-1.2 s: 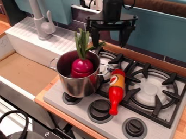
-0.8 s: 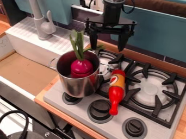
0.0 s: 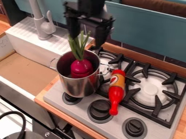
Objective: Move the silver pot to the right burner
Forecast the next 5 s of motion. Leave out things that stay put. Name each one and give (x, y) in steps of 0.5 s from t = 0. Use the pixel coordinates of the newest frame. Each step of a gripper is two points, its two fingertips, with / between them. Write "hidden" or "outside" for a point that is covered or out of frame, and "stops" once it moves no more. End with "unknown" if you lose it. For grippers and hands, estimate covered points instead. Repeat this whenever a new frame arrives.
silver pot: (79, 74) (80, 75) (81, 76) (80, 76) (80, 76) (80, 76) (80, 75) (78, 73) (73, 72) (78, 64) (90, 48)
toy beet with green leaves: (81, 61) (82, 65) (83, 69) (83, 68) (83, 65) (83, 65) (82, 67) (79, 64) (72, 59) (76, 49) (88, 33)
black robot gripper: (74, 39)/(97, 48) (71, 54)/(90, 64) (68, 68)/(83, 79) (69, 70)/(82, 83) (67, 58)/(82, 71) (68, 62)/(82, 76) (71, 72)/(82, 87) (76, 75)/(84, 90) (77, 75)/(82, 86) (87, 64)/(90, 70) (105, 48)/(109, 54)

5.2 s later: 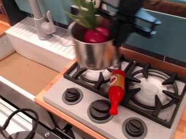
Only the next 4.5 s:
silver pot: (95, 42) (137, 59) (162, 78) (157, 86) (153, 91) (151, 92) stops
toy beet with green leaves: (93, 27) (135, 46) (162, 67) (156, 77) (152, 84) (150, 86) (149, 87) (150, 86) stops
black robot gripper: (112, 41)/(117, 47) (157, 57)/(163, 63) (185, 75)/(185, 81) (177, 87)/(181, 92) (171, 95)/(177, 101) (168, 97)/(175, 104) (162, 90)/(176, 100) (156, 79)/(177, 90) (151, 68)/(178, 79) (146, 59)/(179, 71)

